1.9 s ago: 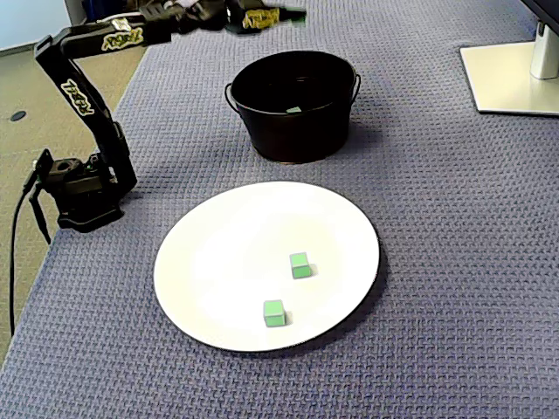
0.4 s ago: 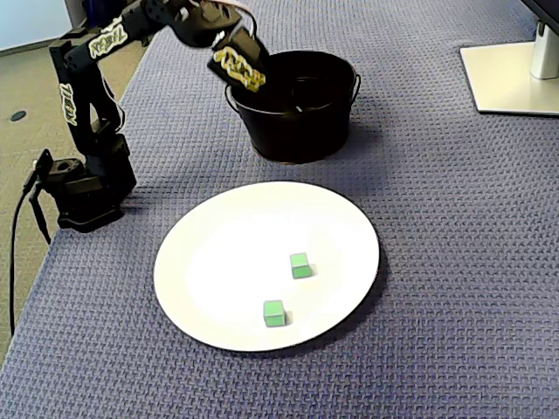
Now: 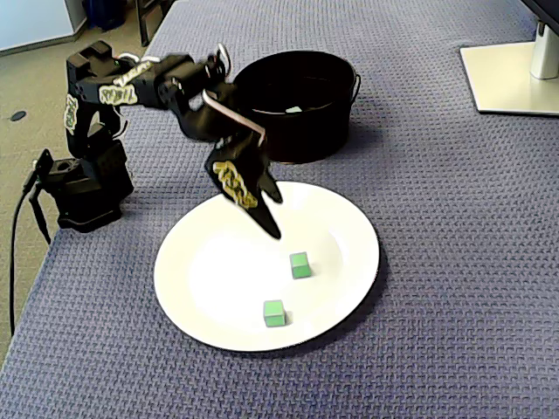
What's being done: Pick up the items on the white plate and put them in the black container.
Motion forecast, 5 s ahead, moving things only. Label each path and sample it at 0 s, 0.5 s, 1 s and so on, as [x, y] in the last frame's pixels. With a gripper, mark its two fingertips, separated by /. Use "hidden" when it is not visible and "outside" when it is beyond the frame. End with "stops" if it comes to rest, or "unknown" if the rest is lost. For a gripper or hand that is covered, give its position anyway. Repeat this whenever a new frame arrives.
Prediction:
small green cube: [300, 265] [300, 265] [300, 265] [300, 265] [304, 277] [311, 208] [316, 115] hidden hidden [321, 111] hidden
gripper: [286, 239]/[297, 217] [295, 274]/[307, 246] [303, 283]/[314, 255] [306, 292]/[317, 265] [309, 297]/[311, 292] [314, 291]/[315, 289] [294, 19]/[296, 15] outside [318, 64]/[318, 62] [312, 95]/[311, 79] outside

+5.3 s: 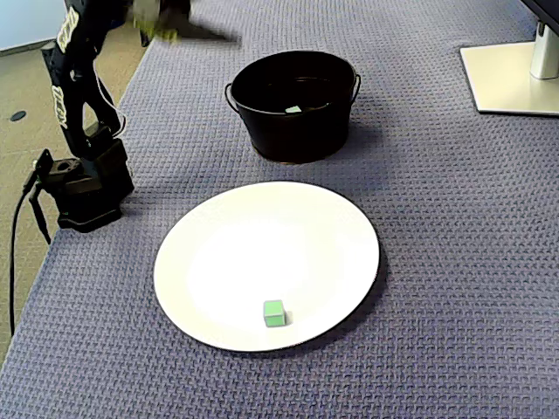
small green cube: [274, 313] [274, 313] [274, 313] [274, 313] [274, 313] [261, 306] [248, 299] [247, 226] [264, 54] [266, 8] [266, 72]
gripper: [239, 31]/outside [232, 221]/[283, 188] [227, 284]/[279, 273] [232, 300]/[281, 291] [237, 327]/[281, 319] [237, 333]/[257, 329] [237, 332]/[240, 331] [225, 286]/[229, 284] [269, 56]/[271, 53] [277, 0]/outside [280, 64]/[279, 63]

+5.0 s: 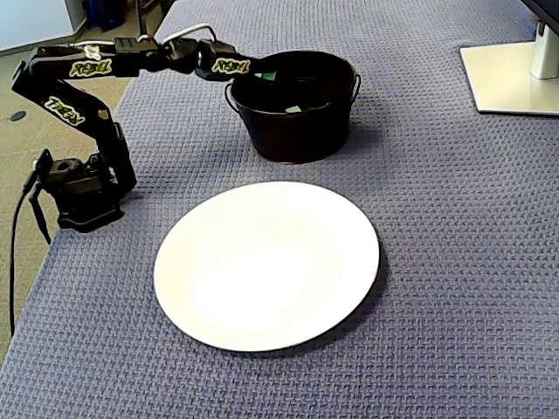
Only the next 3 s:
small green cube: [266, 72] [271, 105] hidden hidden hidden hidden hidden
gripper: [280, 64]/[279, 63] [284, 97]/[282, 94] [287, 25]/[280, 12] [209, 56]/[209, 55] [196, 177]/[196, 177] [177, 190]/[177, 190] [175, 193]/[177, 187]

